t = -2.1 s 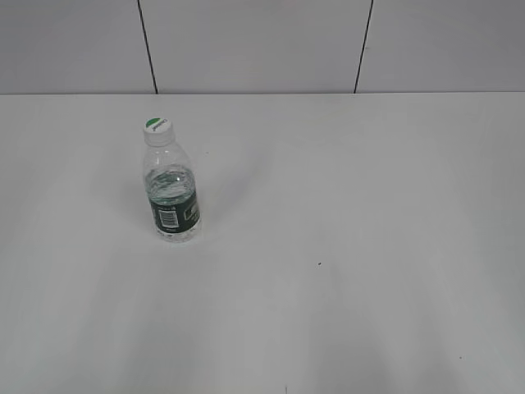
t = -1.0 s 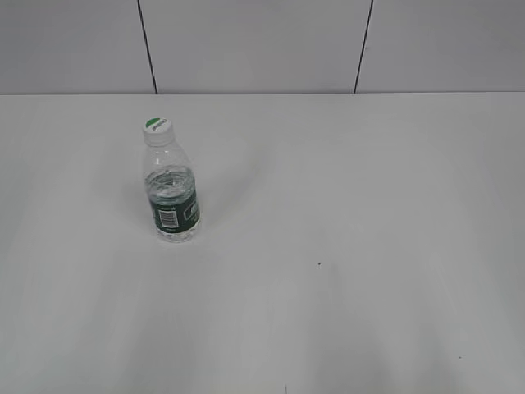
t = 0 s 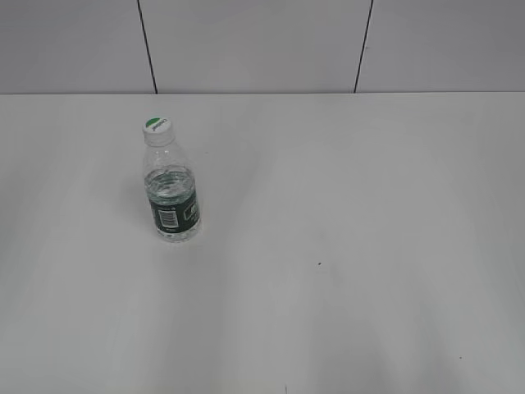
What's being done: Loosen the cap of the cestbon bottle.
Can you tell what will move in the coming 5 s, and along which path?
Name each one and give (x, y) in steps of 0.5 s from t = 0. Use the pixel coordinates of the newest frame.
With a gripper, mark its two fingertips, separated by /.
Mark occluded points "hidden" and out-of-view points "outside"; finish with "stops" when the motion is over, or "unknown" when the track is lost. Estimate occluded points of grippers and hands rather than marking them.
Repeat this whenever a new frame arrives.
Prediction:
clear water bottle with green label: (171, 183) (171, 183) (171, 183) (171, 183) (171, 183) (171, 183) (171, 183) (171, 183) (171, 180) (179, 176) (199, 173)
robot's left gripper: outside outside (14, 91)/(48, 99) (56, 127)/(77, 141) (103, 172)/(110, 191) (112, 179)/(115, 198) (139, 181)/(143, 202) (180, 191)/(181, 214) (198, 202)/(198, 224) (198, 201)/(199, 217) (224, 197)/(225, 214)

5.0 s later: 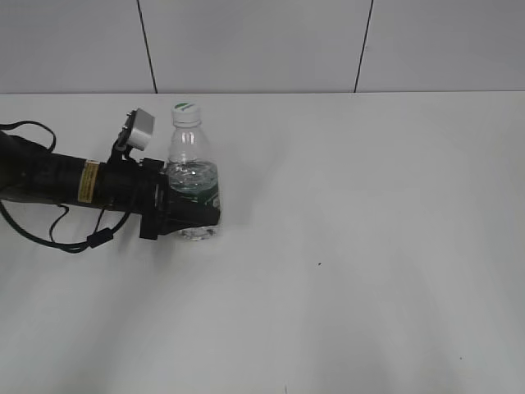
clear water bottle with green label: (193, 175) (257, 171) (278, 188) (277, 208) (276, 213) stops
robot's left gripper: (218, 197)/(220, 214) (295, 201)/(294, 224) (305, 209)/(302, 235) (303, 225)/(300, 251) (302, 234)/(299, 259) stops
robot's right gripper: outside outside outside outside outside outside (450, 85)/(499, 101) (313, 105)/(360, 117) (276, 128)/(323, 138) (259, 137)/(306, 148) (253, 158)/(297, 167)

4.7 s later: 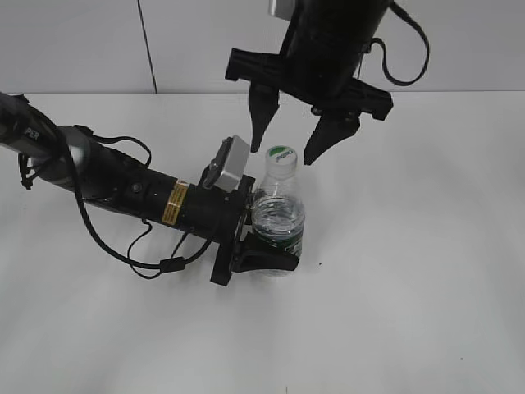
robot's right gripper: (254, 149)/(300, 159) (255, 148)/(292, 155) (257, 150)/(292, 155) (256, 153)/(291, 155) (257, 153)/(291, 155) (257, 155)/(291, 156) (259, 161)/(293, 162) (263, 164)/(291, 164) (267, 163)/(294, 160) (274, 166)/(292, 153) (280, 168)/(287, 149)

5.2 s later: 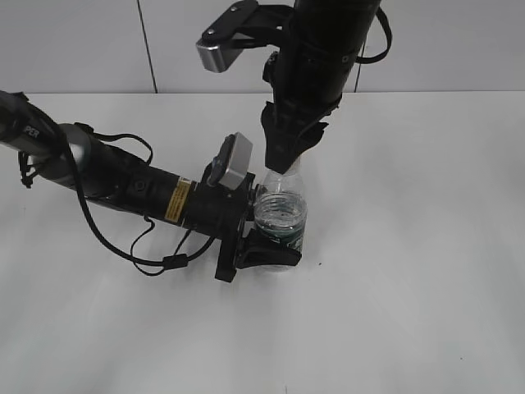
robot's right gripper: (279, 168)/(285, 150) (288, 166)/(293, 146) (294, 165)/(295, 144) (301, 164)/(290, 143) (300, 164)/(287, 143) (298, 165)/(285, 144) (301, 166)/(285, 142) (303, 157)/(290, 127) (275, 112)/(294, 89) (262, 121)/(300, 118) (264, 144)/(303, 144)

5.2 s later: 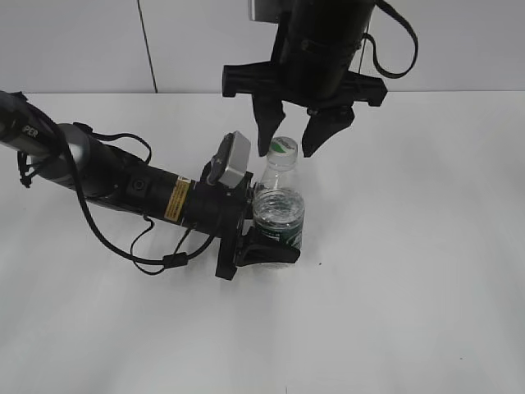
robot's right gripper: (262, 152)/(300, 152) (262, 155)/(300, 155) (266, 155)/(294, 155) (270, 162)/(289, 149) (277, 165)/(281, 145) (281, 166)/(277, 144) (282, 165)/(273, 144) (279, 167)/(269, 145) (277, 171)/(265, 143) (276, 171)/(266, 139) (268, 159)/(272, 127)

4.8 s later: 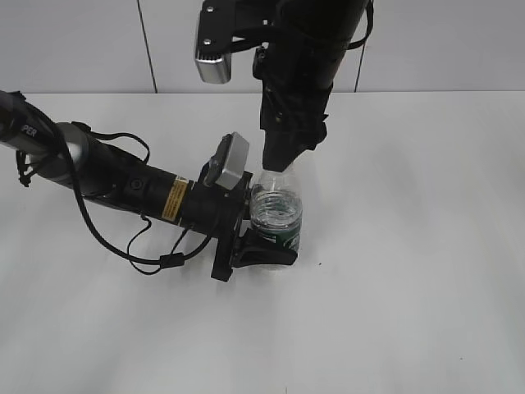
robot's left gripper: (300, 233)/(297, 259) (301, 231)/(298, 257) (301, 229)/(299, 255) (301, 227)/(300, 252) stops
robot's right gripper: (272, 166)/(266, 132) (271, 151)/(291, 125) (243, 147)/(283, 139) (247, 110)/(292, 108) (251, 118)/(297, 119) (253, 127)/(298, 127) (258, 143)/(302, 143) (261, 143)/(299, 143) (261, 147)/(298, 147) (267, 147)/(293, 146) (270, 152)/(289, 141)

